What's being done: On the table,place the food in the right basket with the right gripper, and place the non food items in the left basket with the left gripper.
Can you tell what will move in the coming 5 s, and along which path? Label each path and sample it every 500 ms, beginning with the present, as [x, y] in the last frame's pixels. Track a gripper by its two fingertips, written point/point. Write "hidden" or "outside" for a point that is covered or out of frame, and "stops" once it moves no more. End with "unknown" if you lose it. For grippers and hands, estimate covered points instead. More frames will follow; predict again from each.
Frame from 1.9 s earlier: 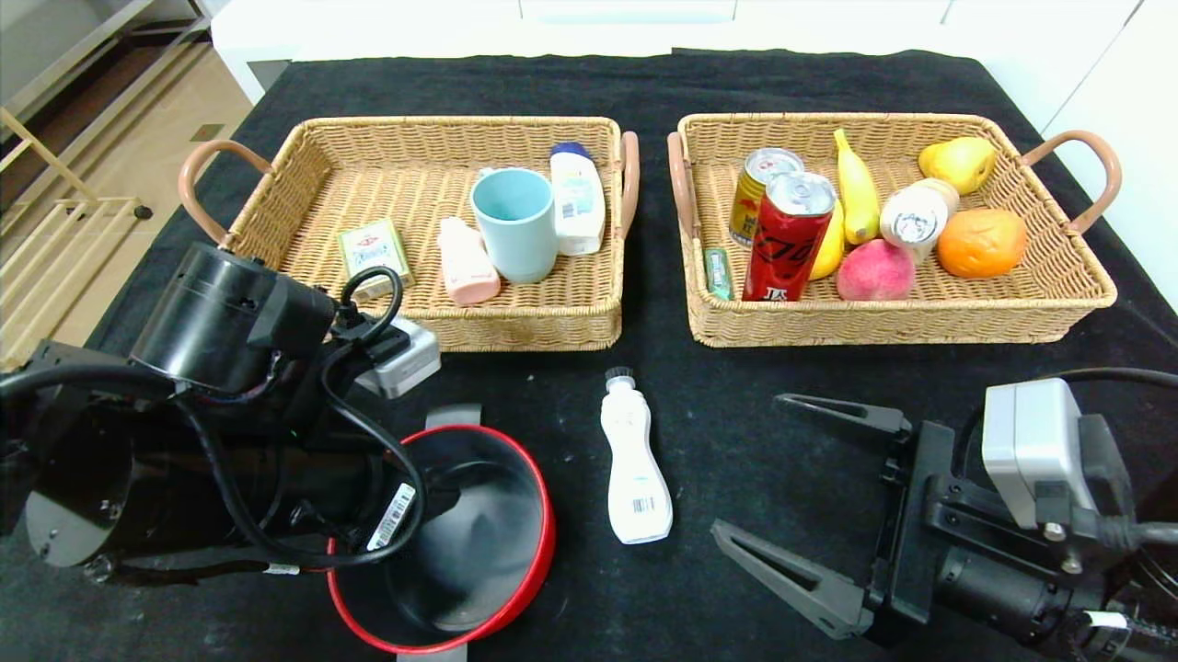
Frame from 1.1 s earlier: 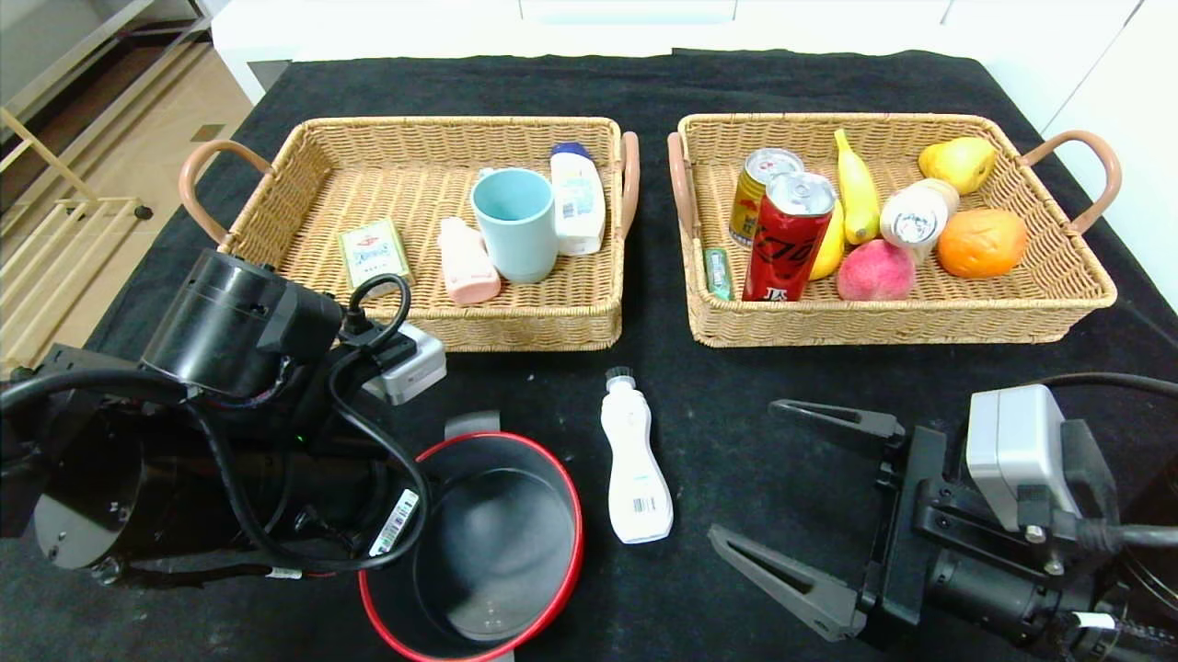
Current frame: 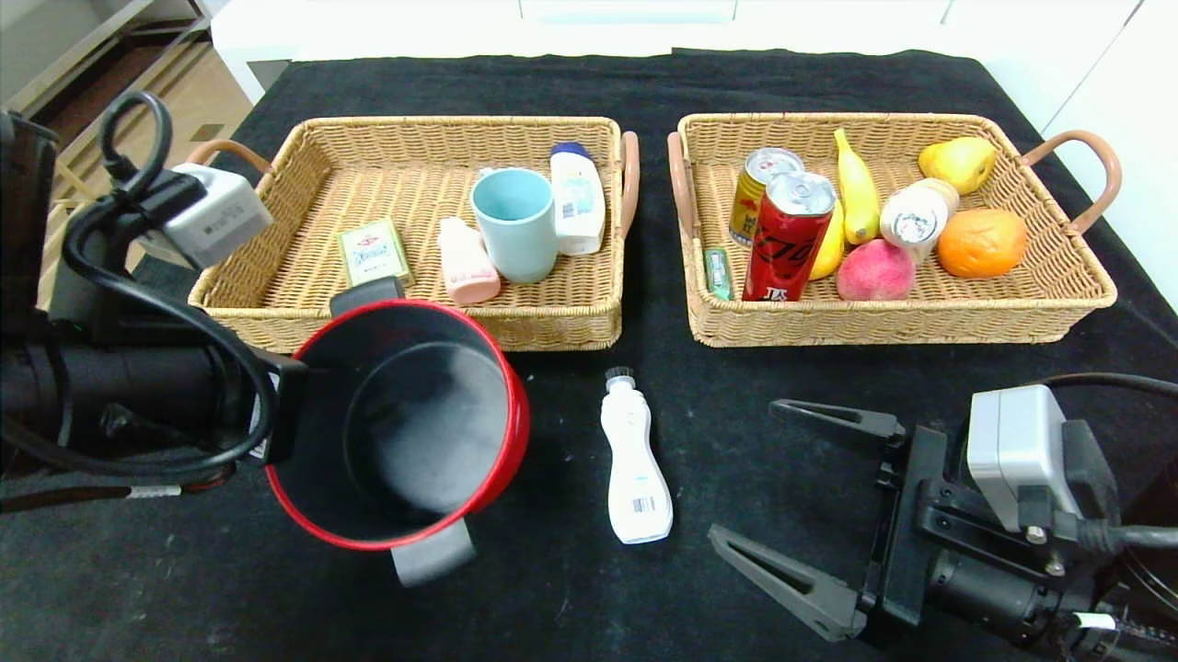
red pot: [398, 425] [339, 271] [314, 192] [318, 178] [322, 222] [321, 235] stops
robot's left gripper: [325, 368]/[335, 371] [254, 251]/[264, 251] [230, 199]/[240, 198] [241, 186]/[249, 184] [226, 191]/[276, 185] [226, 225]/[309, 213] [304, 287]/[408, 271] [443, 347]/[561, 348] [538, 397]/[657, 405] [575, 431]/[689, 444] [580, 443]/[690, 454]
robot's right gripper: [721, 530]/[780, 411] [725, 518]/[784, 405] [729, 509]/[789, 400] [730, 507]/[790, 399] [730, 506]/[790, 400] [730, 506]/[789, 400] [734, 494]/[798, 390] [751, 484]/[817, 375] [787, 462]/[856, 347] [799, 431]/[875, 323] [807, 408]/[885, 309]

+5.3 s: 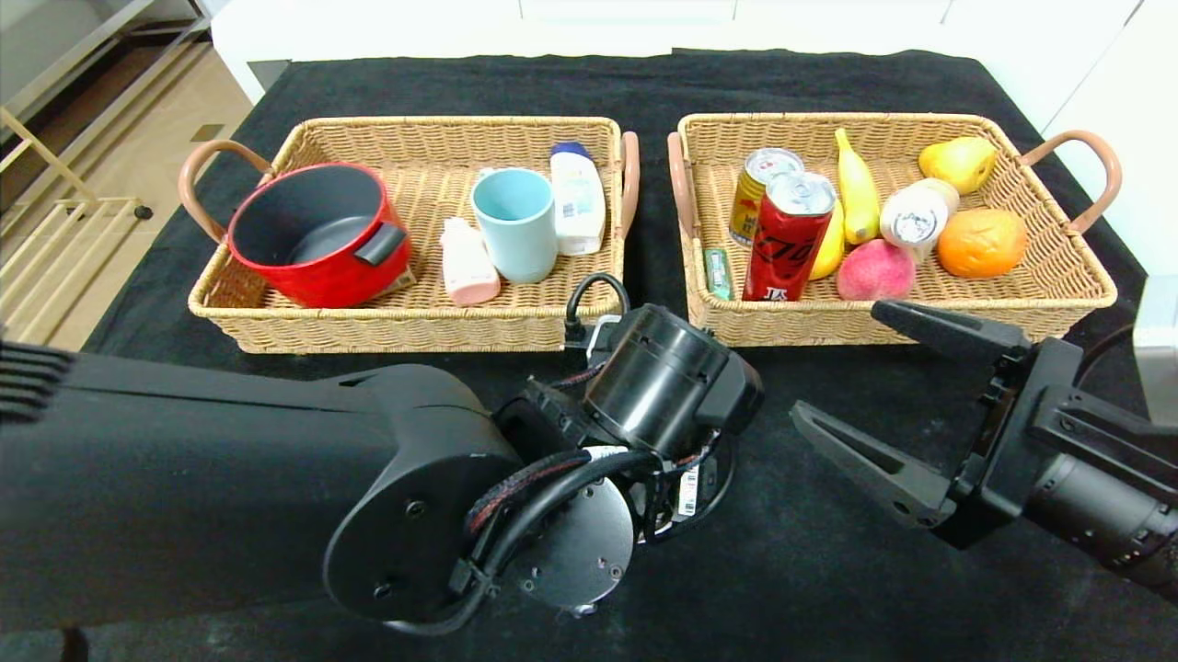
white bottle with black cap: [635, 462] hidden hidden [630, 460] [556, 412] [434, 328] [399, 245] [413, 207] [437, 229] [432, 256] [420, 269]
robot's left gripper: [581, 446]/[690, 458] [603, 454]/[665, 461] [612, 458]/[656, 463] [608, 452]/[651, 457] [550, 404]/[596, 407] [413, 315]/[458, 311] [383, 240]/[424, 236] [396, 206]/[434, 202] [412, 206]/[449, 202] [396, 217]/[471, 210] [385, 224]/[476, 216]

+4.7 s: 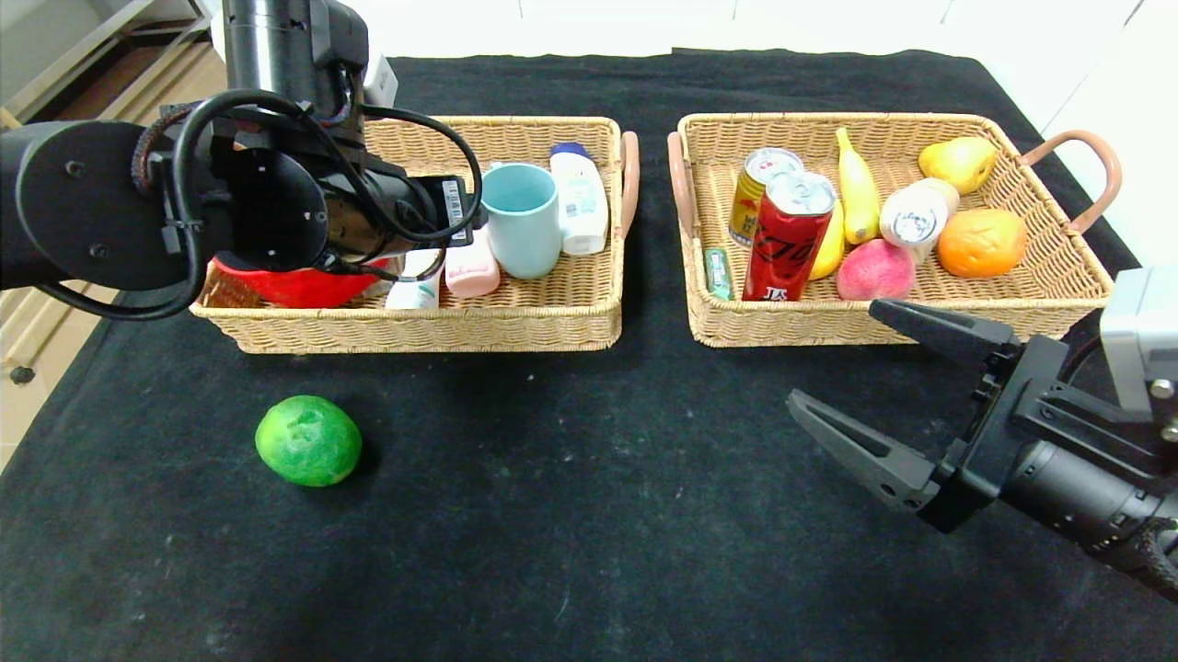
robot's left gripper: [392, 219]/[475, 211] [377, 232]/[474, 225] [354, 280]/[467, 289] [274, 360]/[401, 375] [218, 412]/[343, 418] [201, 440]/[319, 440] [238, 439]/[348, 437] [256, 451]/[362, 450] [265, 454]/[369, 453] [291, 446]/[363, 444] [291, 450]/[362, 448]
robot's right gripper: [801, 398]/[880, 310] [801, 398]/[880, 310] [799, 404]/[877, 316] [796, 407]/[873, 319] [791, 412]/[868, 324] [789, 414]/[866, 326] [786, 417]/[862, 329] stops

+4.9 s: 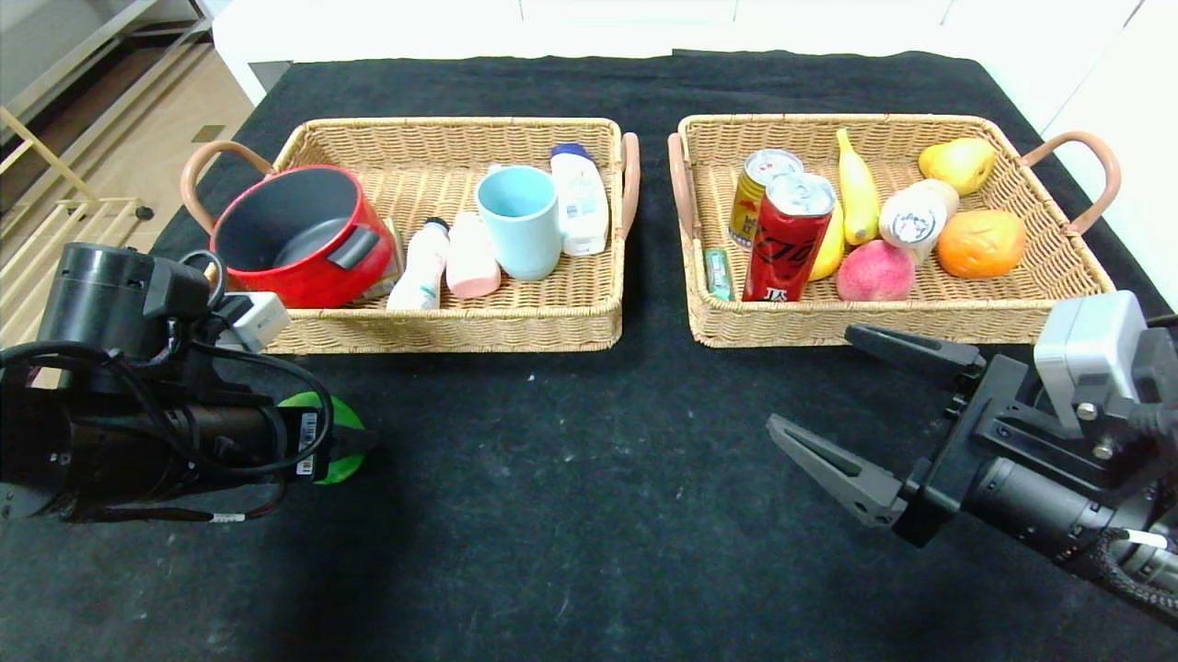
green mango: [317, 438] [307, 436] [374, 438] [515, 428] [623, 421] [684, 428] [697, 434] stops
robot's left gripper: [292, 449]/[363, 448] [277, 446]/[350, 445] [352, 430]/[424, 446] [488, 410]/[562, 440] [594, 405]/[668, 439] [653, 417]/[725, 448] [667, 425]/[736, 456] [660, 427]/[739, 462] [647, 415]/[740, 454] [620, 408]/[727, 455] [534, 409]/[646, 468]
robot's right gripper: [781, 422]/[856, 335] [783, 420]/[858, 333] [794, 405]/[872, 320] [808, 389]/[889, 304] [831, 367]/[915, 282] [853, 347]/[941, 263] [855, 348]/[943, 263] [854, 349]/[942, 265] [856, 352]/[943, 266] [871, 343]/[959, 257] [835, 367]/[919, 287]

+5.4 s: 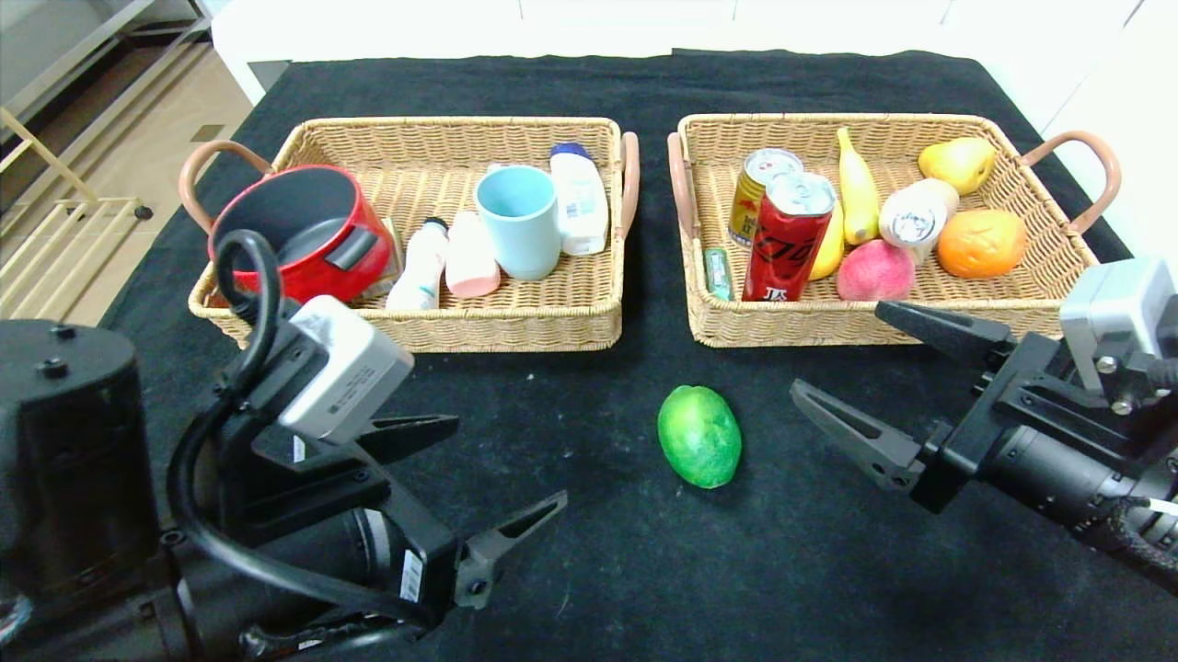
green mango: [699, 436] [699, 436] [699, 436] [699, 436] [699, 436] [699, 436] [699, 436] [699, 436] [699, 435] [701, 432] [727, 395]
robot's left gripper: [455, 426]/[557, 503] [408, 438]/[509, 512] [405, 435]/[507, 508] [403, 434]/[504, 505] [401, 433]/[503, 504] [385, 420]/[489, 491] [378, 414]/[483, 486] [381, 415]/[485, 489] [382, 417]/[485, 492] [385, 420]/[488, 495] [389, 425]/[492, 499]
robot's right gripper: [805, 387]/[886, 312] [782, 405]/[863, 331] [755, 410]/[846, 358] [726, 390]/[829, 357] [686, 386]/[798, 366] [659, 416]/[768, 397] [649, 433]/[754, 415] [666, 441]/[734, 427] [667, 447]/[731, 435] [667, 447]/[732, 434] [691, 403]/[761, 392]

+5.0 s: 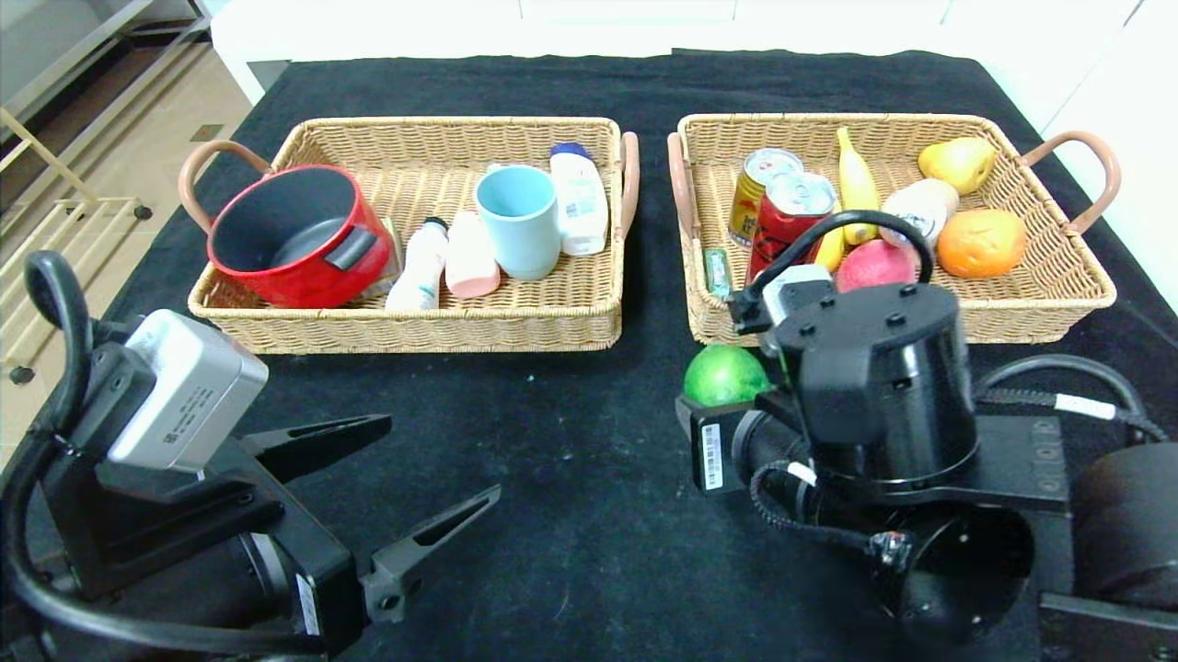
green mango: [727, 395] [797, 278] [930, 232] [1045, 209] [1063, 158] [1015, 161] [993, 204] [971, 246] [955, 278] stops
robot's left gripper: [389, 425]/[492, 499] [388, 422]/[491, 496] [390, 426]/[492, 501] [399, 436]/[499, 511] [404, 442]/[504, 517] [408, 444]/[507, 518] [408, 444]/[507, 518] [408, 445]/[507, 520] [392, 429]/[494, 504] [286, 413]/[406, 479] [54, 502]/[191, 570]
robot's right gripper: [691, 403]/[761, 392] [748, 288]/[824, 286] [876, 236]/[954, 240] [995, 219]/[1074, 227] [1014, 165]/[1084, 176] [972, 166]/[1034, 176] [947, 181]/[1026, 193] [948, 177]/[1040, 191] [954, 205]/[1060, 211] [987, 281]/[1111, 267] [1155, 419]/outside

